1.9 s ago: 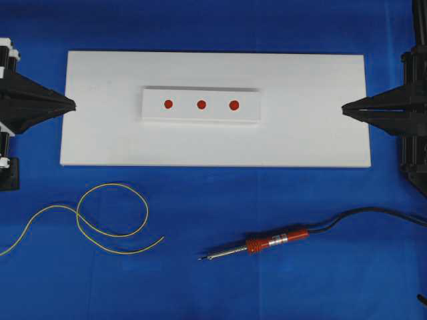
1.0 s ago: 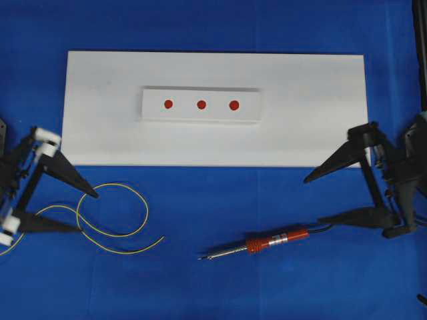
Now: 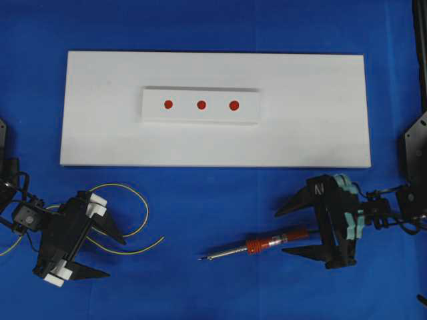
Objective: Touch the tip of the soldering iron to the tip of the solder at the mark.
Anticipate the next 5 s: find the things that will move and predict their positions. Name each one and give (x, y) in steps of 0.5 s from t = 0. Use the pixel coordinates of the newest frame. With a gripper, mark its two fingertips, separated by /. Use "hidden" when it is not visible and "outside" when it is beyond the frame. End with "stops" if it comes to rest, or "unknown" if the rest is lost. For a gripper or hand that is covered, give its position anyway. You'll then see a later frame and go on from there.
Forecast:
red-handled soldering iron: (259, 245) (261, 242) (263, 240) (266, 237) (271, 200) (272, 155) (270, 116) (268, 106) (267, 105) (265, 103) (246, 101)
yellow solder wire: (89, 223) (90, 224) (90, 226) (91, 227) (91, 214) (92, 198) (92, 182) (90, 175) (86, 175) stops
robot's left gripper: (122, 243)/(102, 279) (121, 247)/(107, 274) (115, 257)/(113, 260) (124, 262)/(123, 266) (132, 235)/(131, 239) (149, 166)/(149, 170) (159, 126)/(160, 130) (159, 119)/(160, 123) (141, 121)/(142, 125) (140, 124)/(141, 127) (141, 126)/(141, 129)
robot's right gripper: (286, 253)/(280, 213) (277, 260)/(272, 224) (272, 240)/(272, 235) (281, 240)/(280, 234) (293, 219)/(292, 213) (291, 159)/(291, 154) (282, 117)/(284, 112) (282, 113)/(283, 108) (282, 113)/(283, 108) (279, 111)/(280, 106) (262, 107)/(264, 102)

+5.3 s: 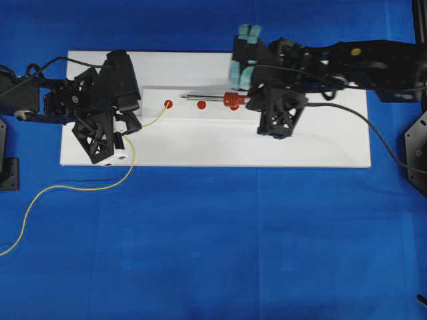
red-handled soldering iron: (235, 100) (225, 105) (225, 107) (225, 107) (225, 107) (225, 107) (225, 107) (225, 107) (232, 105) (250, 101) (269, 103)
robot's left gripper: (141, 126)/(141, 130) (140, 126)/(141, 130) (140, 126)/(141, 130) (140, 126)/(141, 130) (140, 126)/(141, 130) (140, 126)/(141, 130) (140, 126)/(141, 130) (136, 128)/(137, 132) (117, 132)/(117, 136) (117, 132)/(117, 136) (124, 133)/(124, 137)
robot's right gripper: (247, 106)/(249, 101) (238, 111)/(239, 106) (238, 113)/(239, 107) (238, 113)/(239, 107) (238, 113)/(239, 108) (238, 113)/(239, 107) (238, 113)/(239, 107) (238, 113)/(239, 107) (238, 113)/(239, 107) (264, 109)/(265, 104) (286, 111)/(288, 105)

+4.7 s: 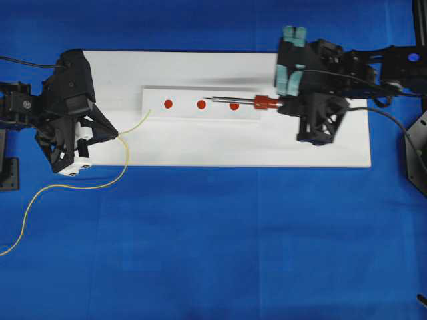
yellow solder wire: (77, 177) (83, 176) (92, 172) (96, 171) (96, 172) stops
robot's left gripper: (117, 133)/(117, 136) (140, 131)/(140, 135) (176, 120)/(177, 123) (180, 123)/(181, 126) (180, 126)/(181, 130) (177, 127)/(178, 131) (177, 128)/(178, 131) (177, 130)/(178, 133) (177, 130)/(178, 133) (177, 130)/(178, 133) (172, 128)/(173, 132)
robot's right gripper: (280, 111)/(282, 106) (287, 110)/(288, 105) (286, 111)/(288, 105) (286, 111)/(287, 106) (279, 113)/(280, 108) (273, 115)/(274, 110) stops

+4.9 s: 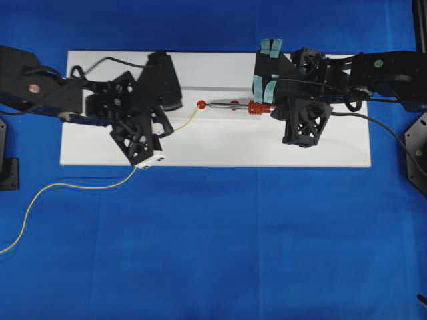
red-handled soldering iron: (259, 108) (259, 108) (278, 106) (297, 103) (312, 102) (309, 103) (303, 105) (296, 106) (292, 107) stops
yellow solder wire: (95, 173) (87, 177) (92, 176) (98, 176) (104, 175) (109, 173) stops
robot's left gripper: (175, 129)/(176, 133) (146, 129)/(146, 132) (144, 129)/(144, 132) (149, 129)/(150, 133) (200, 130)/(201, 133) (213, 124)/(214, 127) (215, 129)/(216, 133) (211, 131)/(212, 134) stops
robot's right gripper: (272, 115)/(273, 109) (272, 115)/(273, 109) (289, 110)/(291, 104) (328, 111)/(329, 106) (327, 111)/(328, 105) (323, 111)/(324, 106) (319, 112)/(320, 107) (310, 113)/(312, 108) (306, 115)/(307, 110) stops

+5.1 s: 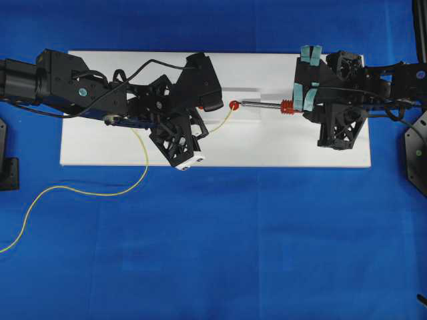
red-handled soldering iron: (292, 107) (291, 110) (291, 111) (291, 111) (291, 111) (291, 111) (300, 102) (309, 103) (306, 141) (290, 214) (285, 225)
yellow solder wire: (109, 175) (109, 175) (109, 176) (109, 176) (109, 176) (103, 177) (97, 178) (96, 183) (96, 199) (95, 218) (94, 215)
robot's left gripper: (210, 131)/(211, 135) (210, 134)/(211, 137) (210, 136)/(211, 139) (210, 136)/(211, 139) (210, 136)/(211, 139) (193, 130)/(193, 134) (170, 133)/(170, 137) (164, 133)/(165, 137) (160, 188)/(160, 192) (147, 244)/(145, 248) (148, 251)/(147, 255)
robot's right gripper: (305, 115)/(307, 110) (305, 118)/(306, 112) (305, 118)/(306, 113) (305, 118)/(306, 113) (305, 118)/(306, 113) (305, 118)/(306, 113) (310, 111)/(311, 106) (335, 107)/(336, 101) (323, 152)/(323, 146) (303, 225)/(302, 219) (293, 239)/(292, 234)

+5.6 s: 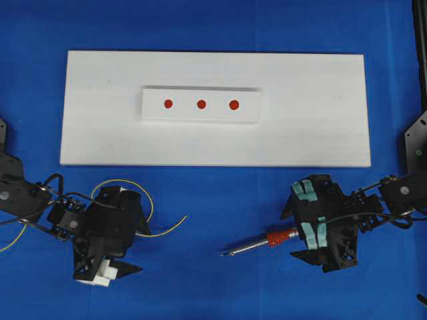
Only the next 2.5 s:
robot's left gripper: (151, 234)/(140, 274) (140, 194)/(125, 239) (102, 133)/(93, 178) (83, 130)/(74, 174) stops
robot's right gripper: (293, 259)/(286, 218) (312, 211)/(305, 162) (357, 141)/(361, 91) (347, 149)/(349, 108) stops

